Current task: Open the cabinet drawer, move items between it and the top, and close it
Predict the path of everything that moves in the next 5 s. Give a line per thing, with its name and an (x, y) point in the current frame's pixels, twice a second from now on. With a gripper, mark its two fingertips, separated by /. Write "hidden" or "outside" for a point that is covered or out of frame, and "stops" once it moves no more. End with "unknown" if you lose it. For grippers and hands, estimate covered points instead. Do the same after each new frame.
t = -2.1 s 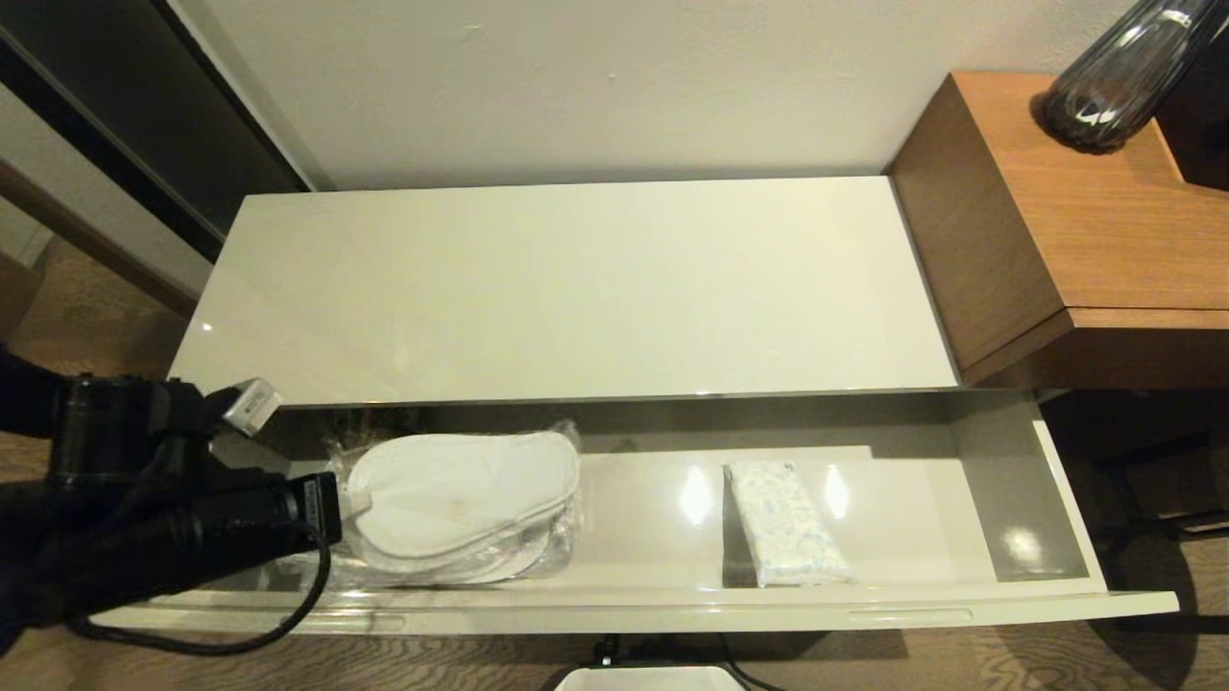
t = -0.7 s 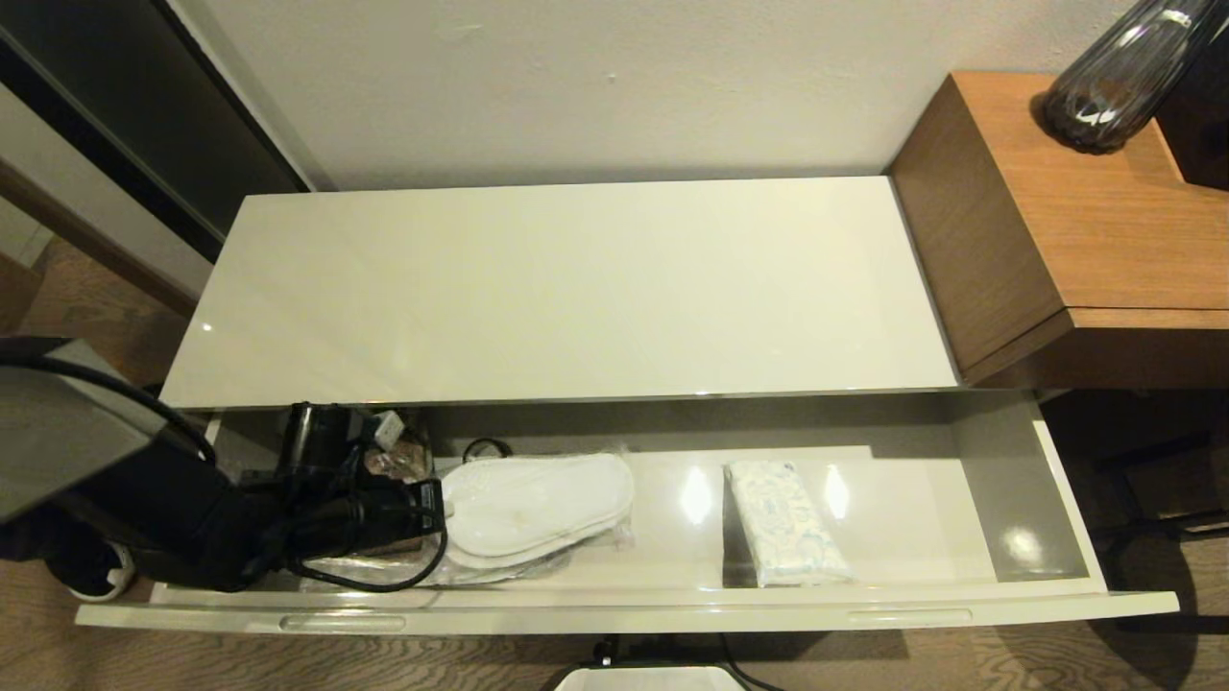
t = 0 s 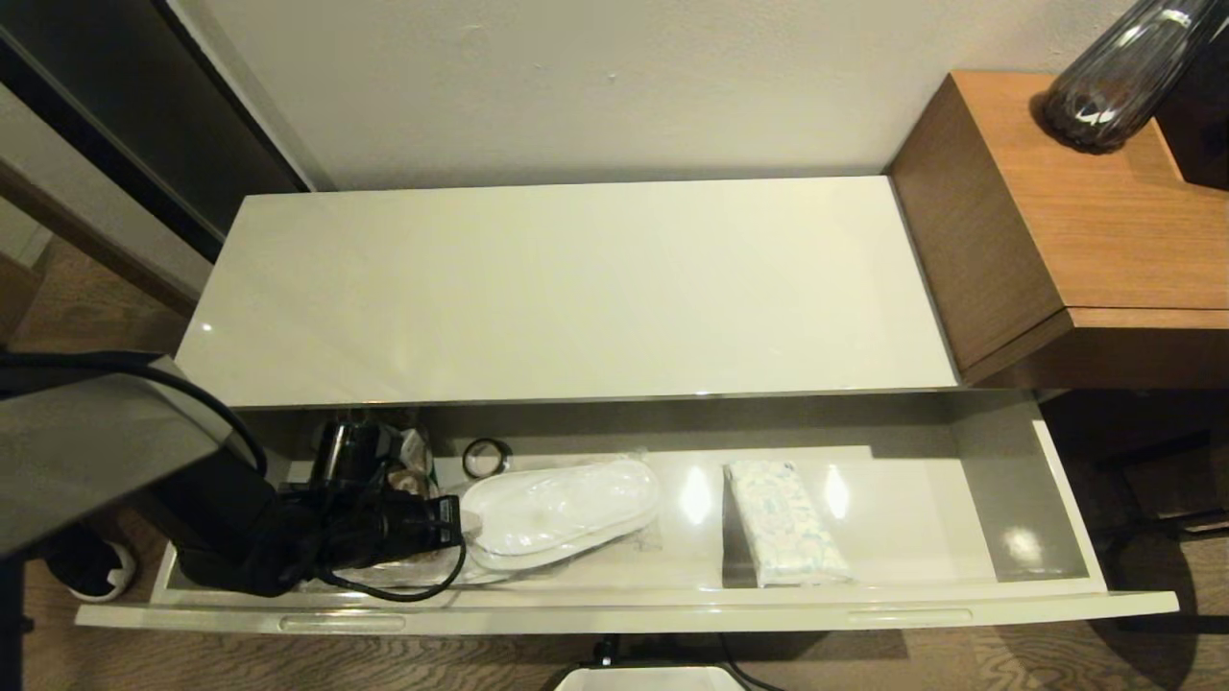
robot's left gripper: (444, 523)/(479, 516) (421, 499)/(479, 488) (385, 496)/(459, 482) (309, 529)/(403, 512) (266, 549)/(333, 537) (187, 614)/(192, 613) (198, 682)/(203, 682) outside (313, 673)/(317, 673) (355, 654)/(358, 654) (367, 664)/(371, 663)

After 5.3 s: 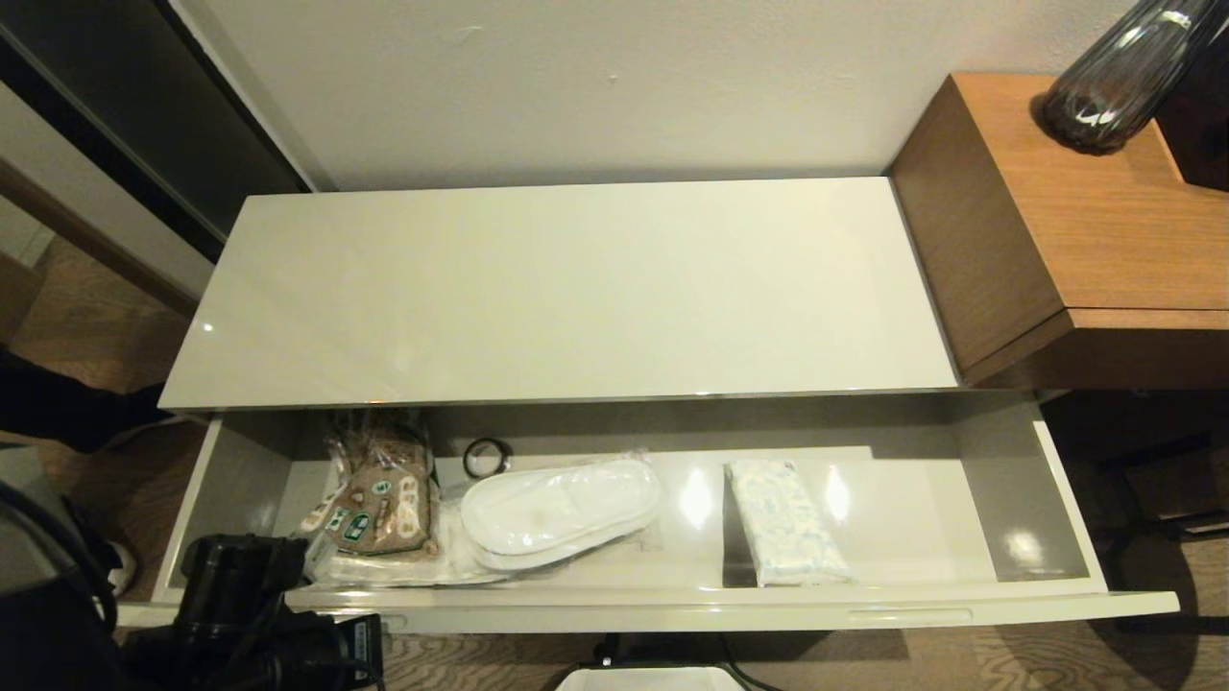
white cabinet drawer: (626, 518) (626, 495) (626, 464) (625, 454) (624, 443) stops
wrapped white slippers: (559, 513) (561, 488) (561, 438) hidden hidden hidden hidden hidden hidden hidden hidden
patterned tissue pack: (783, 524) (779, 498) (772, 445) hidden hidden hidden hidden hidden hidden hidden hidden
brown snack bag: (369, 489) (375, 467) (388, 420) hidden hidden hidden hidden hidden hidden hidden hidden
robot's left gripper: (386, 631)/(389, 630) (393, 597)/(397, 596) (410, 528)/(413, 527) (419, 472)/(422, 471) (426, 440)/(429, 439) (416, 424)/(419, 423) (384, 416)/(388, 415) (247, 470)/(252, 469) outside outside outside

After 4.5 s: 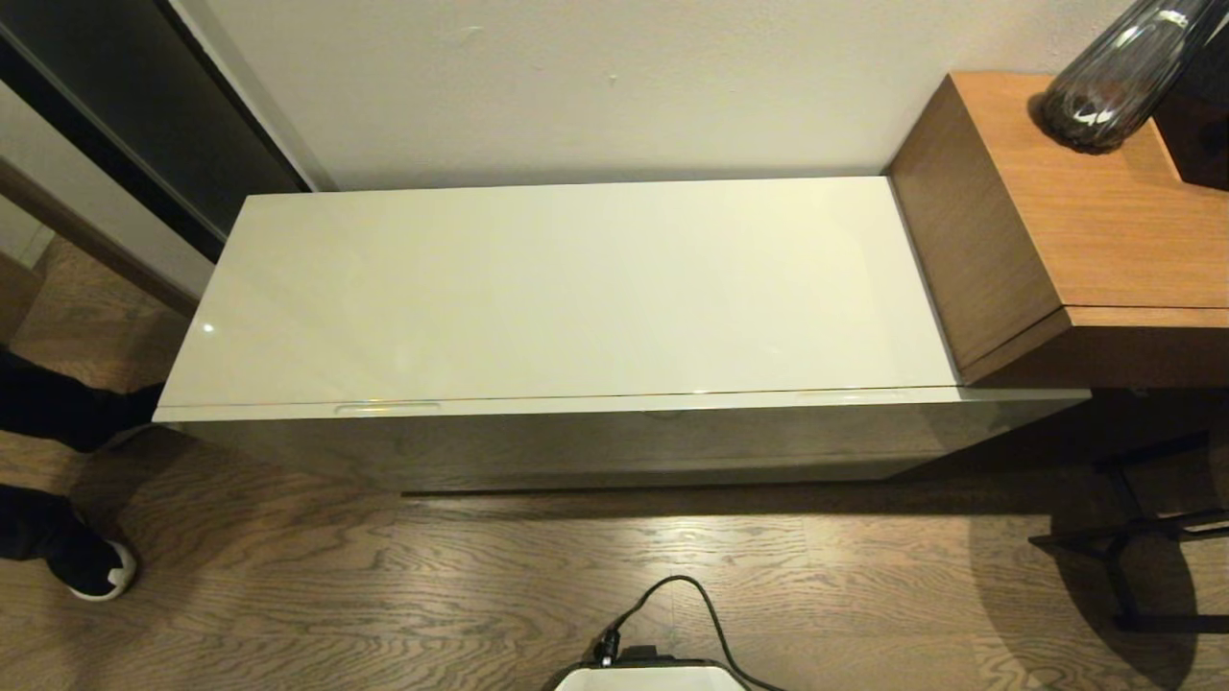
robot's right gripper: outside outside outside outside outside outside outside outside outside (1055, 422)/(1058, 422) (917, 396)/(919, 396)

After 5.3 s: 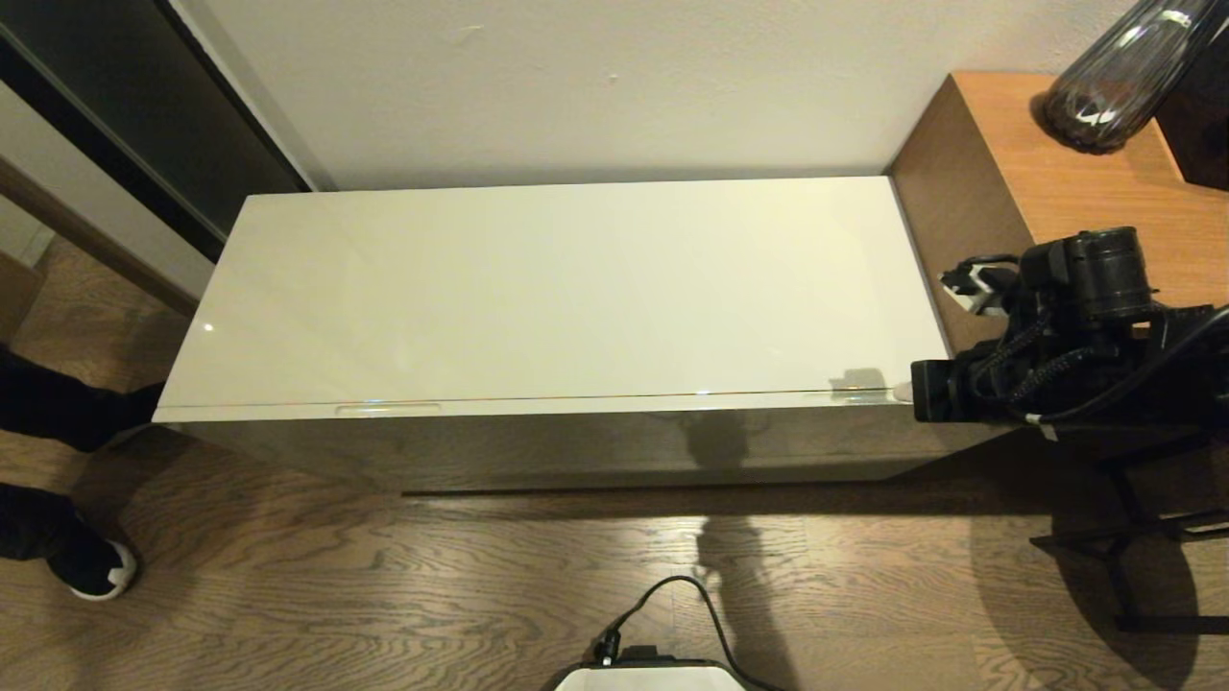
white cabinet drawer: (622, 438) (622, 438) (622, 438) (622, 438) (622, 438) (622, 438) (622, 440) (622, 444) (622, 453) (624, 462) (624, 464)
wrapped white slippers: hidden hidden hidden hidden hidden hidden hidden hidden (559, 403) (561, 426) (561, 429)
patterned tissue pack: hidden hidden hidden hidden hidden hidden hidden hidden (749, 397) (753, 419) (754, 422)
robot's right gripper: (891, 397)/(893, 396) (869, 401)/(871, 401) (861, 396)/(863, 396) (856, 397)/(858, 397) (850, 398)/(853, 398) (852, 405)/(853, 405) (861, 421)/(863, 422) (864, 434)/(867, 435) (878, 466)/(880, 467) (897, 489)/(899, 489) (906, 511)/(909, 511)

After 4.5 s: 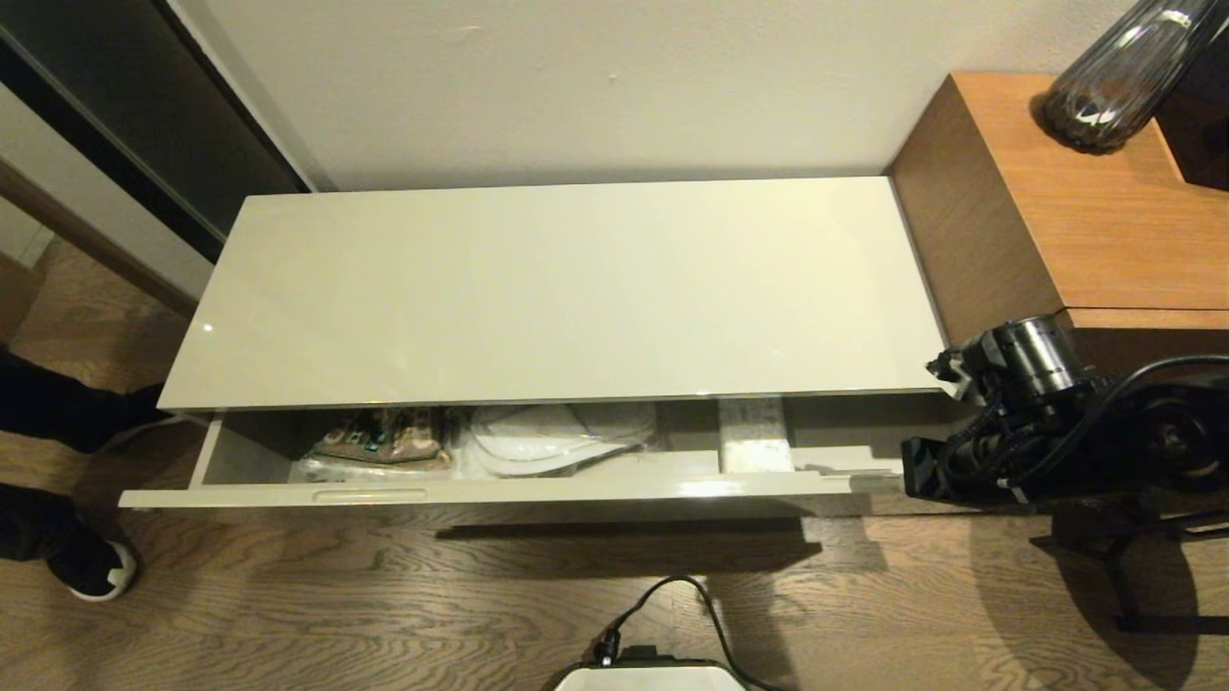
white cabinet drawer: (624, 463) (624, 464) (624, 464) (624, 465) (624, 466) (625, 482) (627, 508) (628, 538) stops
wrapped white slippers: (561, 428) (561, 429) (561, 430) (561, 430) (561, 434) (561, 463) (560, 504) (559, 543) stops
patterned tissue pack: (753, 420) (754, 422) (755, 424) (755, 424) (755, 428) (758, 456) (763, 496) (769, 536) stops
brown snack bag: (382, 413) (382, 415) (382, 417) (382, 417) (380, 420) (376, 445) (368, 477) (361, 509) stops
black tape roll: hidden hidden hidden hidden hidden hidden (486, 449) (482, 483) stops
robot's right gripper: (898, 491)/(900, 491) (905, 508)/(908, 509) (881, 457)/(883, 457) (865, 466)/(868, 466) (869, 490)/(871, 490) (888, 526)/(891, 526) (915, 596)/(918, 597) (919, 537)/(921, 537) (963, 512)/(966, 512) (996, 520)/(999, 520) (983, 507)/(985, 507)

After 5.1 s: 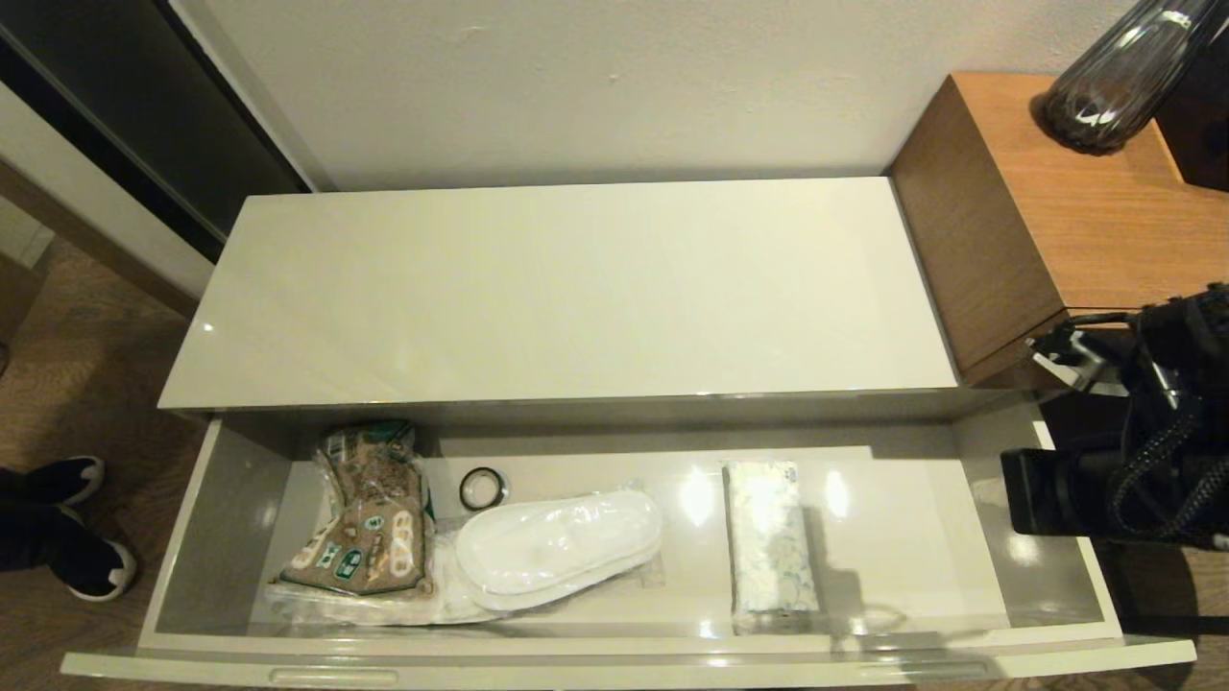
robot's right gripper: (969, 501)/(972, 501) (906, 499)/(909, 499) (852, 534)/(895, 519) (846, 564)/(908, 520) (783, 508)/(854, 474) (754, 507)/(830, 485) (755, 512)/(833, 494) (748, 534)/(829, 518) (743, 542)/(822, 530) (734, 540)/(811, 529) (737, 544)/(813, 534)

